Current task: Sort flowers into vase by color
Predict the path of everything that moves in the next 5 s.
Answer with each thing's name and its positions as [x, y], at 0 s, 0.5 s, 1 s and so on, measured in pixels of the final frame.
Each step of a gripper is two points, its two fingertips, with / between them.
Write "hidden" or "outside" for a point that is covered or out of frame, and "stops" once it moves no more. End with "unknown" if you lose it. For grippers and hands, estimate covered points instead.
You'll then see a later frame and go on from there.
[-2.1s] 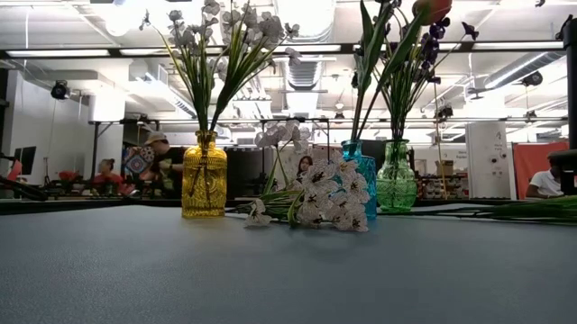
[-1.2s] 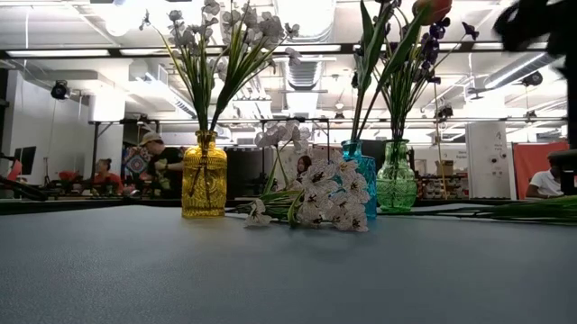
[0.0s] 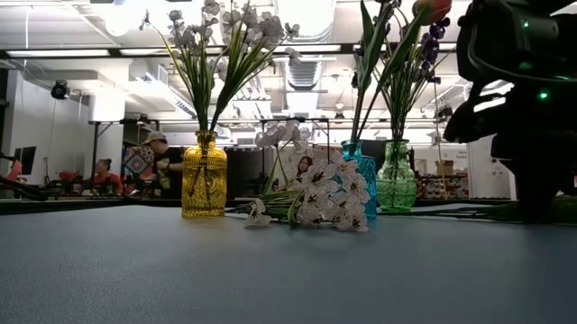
purple flower bunch: [532, 212] [532, 201] [536, 195] [528, 151] [510, 38] [497, 17] [500, 14] hidden hidden hidden hidden
robot's left gripper: outside outside outside outside outside [363, 20]/[362, 23] [357, 49]/[357, 49] [351, 33]/[351, 33] outside outside outside
robot's right gripper: [528, 219]/[531, 215] [527, 205]/[528, 205] outside outside [569, 21]/[567, 27] [554, 9]/[551, 14] [549, 12]/[545, 18] outside/[497, 2] outside outside outside

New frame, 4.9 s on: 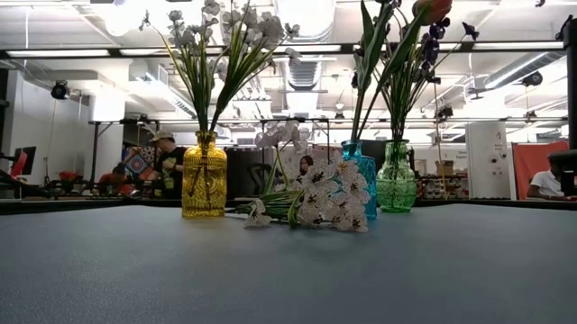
purple flower bunch: hidden hidden hidden hidden hidden hidden hidden [462, 18] [448, 27] [426, 35] [409, 45]
robot's right gripper: outside outside outside outside outside outside outside outside outside [416, 2]/[416, 2] [396, 29]/[397, 29]

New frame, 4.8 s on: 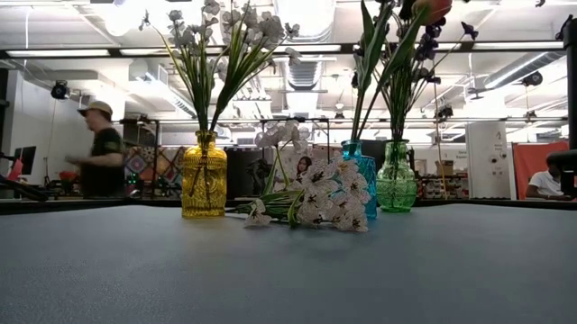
purple flower bunch: [414, 40] [402, 52] [398, 59] [397, 60] [397, 61] [397, 63] [397, 64] stops
robot's right gripper: [405, 16]/[405, 16] [393, 37]/[393, 37] [390, 48]/[390, 48] [387, 55]/[387, 55] [387, 60]/[387, 60] [392, 74]/[392, 74] [391, 74]/[393, 74] [393, 71]/[400, 71] [395, 56]/[402, 56] [400, 61]/[401, 61] [401, 65]/[402, 65]

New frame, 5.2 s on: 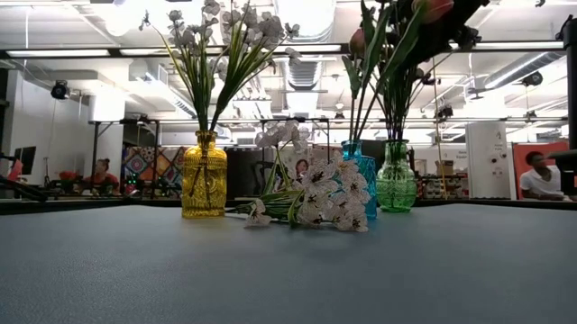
robot's left gripper: outside outside outside outside outside outside outside outside outside [284, 21]/[282, 16] [272, 28]/[268, 25]
robot's right gripper: [401, 63]/[406, 64] [404, 40]/[414, 45] [403, 18]/[413, 25] outside/[414, 11] outside/[437, 9] outside/[443, 6] outside outside outside outside/[536, 27] outside/[532, 22]

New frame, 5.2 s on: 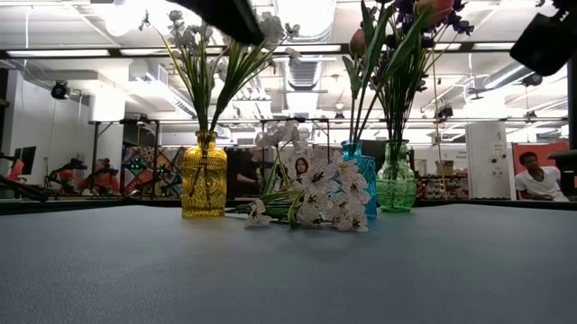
white flower bunch: [308, 191] [308, 191] [308, 191] [308, 191] [308, 193] [313, 187] [309, 115] [268, 52] [327, 33] [374, 29] [412, 27]
robot's left gripper: [263, 38]/[256, 38] [269, 117]/[264, 129] [250, 178]/[242, 198] [270, 185]/[266, 203] [276, 207]/[270, 223] [274, 208]/[273, 209] [286, 159]/[286, 159] outside outside outside outside
robot's right gripper: outside/[536, 34] outside/[519, 40] outside/[504, 46] [550, 13]/[503, 58] [550, 13]/[502, 58] [554, 10]/[506, 57] outside/[502, 20] outside/[502, 30] outside/[476, 37] outside outside

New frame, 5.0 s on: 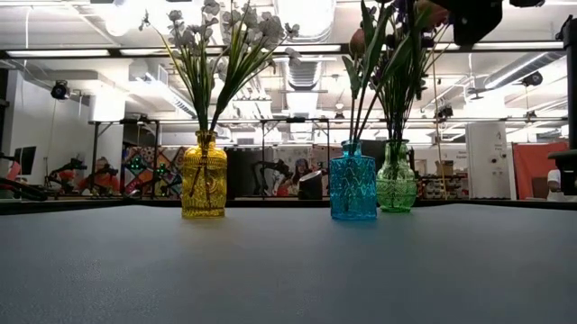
white flower bunch: [412, 27] [380, 45] [395, 60] [381, 73] [373, 65] [364, 59] [386, 54] [408, 50] [373, 44] [325, 37] [287, 31]
robot's right gripper: outside outside outside outside/[405, 7] [379, 52]/[374, 79] [342, 56]/[342, 57] [372, 32]/[372, 33] [389, 31]/[389, 32] [387, 33]/[387, 34] [393, 9]/[390, 29] outside/[400, 13]

